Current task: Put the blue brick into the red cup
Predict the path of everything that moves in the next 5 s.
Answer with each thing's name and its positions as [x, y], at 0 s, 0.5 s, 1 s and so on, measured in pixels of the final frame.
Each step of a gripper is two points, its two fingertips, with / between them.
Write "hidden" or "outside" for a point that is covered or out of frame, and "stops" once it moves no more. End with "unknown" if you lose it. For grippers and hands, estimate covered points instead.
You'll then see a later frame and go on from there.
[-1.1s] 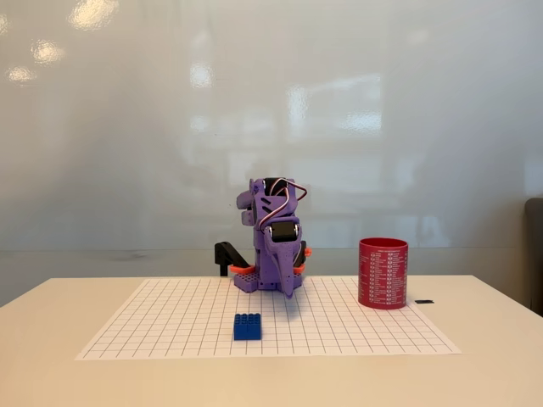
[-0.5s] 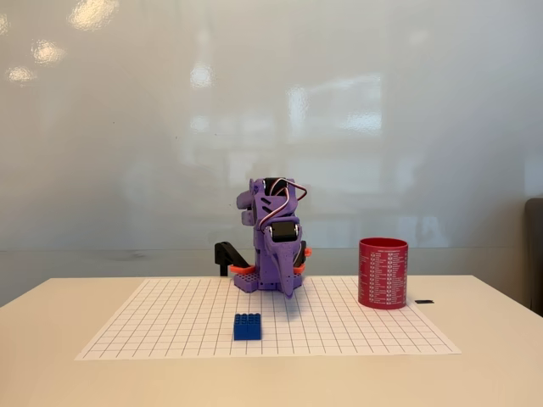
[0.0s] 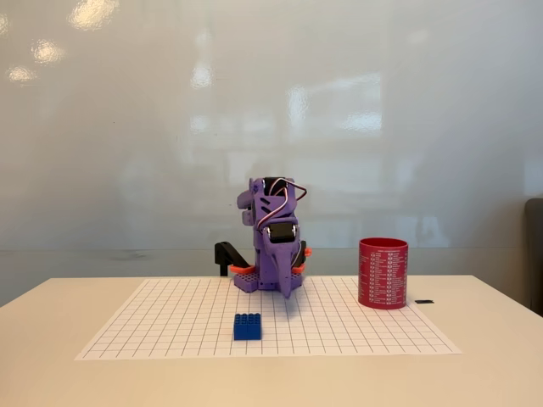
blue brick: [248, 326] [248, 326] [248, 326] [248, 326] [248, 326] [248, 326] [246, 320] [231, 307] [287, 182] [366, 185] [391, 213]
gripper: [289, 300]/[289, 300] [273, 230]/[273, 230] [271, 244]/[271, 244] [256, 300]/[256, 300] [258, 308]/[257, 309] [253, 305]/[239, 328] [249, 326]/[250, 334] [238, 322]/[237, 323] [296, 198]/[301, 182] [368, 198]/[379, 186] [391, 228]/[404, 219]

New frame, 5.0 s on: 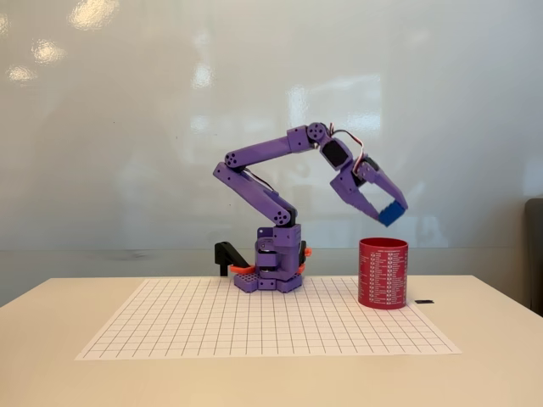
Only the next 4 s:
blue brick: [391, 213] [396, 239] hidden hidden hidden hidden hidden hidden hidden
gripper: [391, 228]/[404, 219] [387, 236]/[418, 216] [387, 235]/[411, 219] [383, 243]/[383, 243] [307, 260]/[307, 260] [228, 150]/[228, 150] [285, 182]/[285, 182] [294, 298]/[294, 298] [286, 304]/[286, 304]

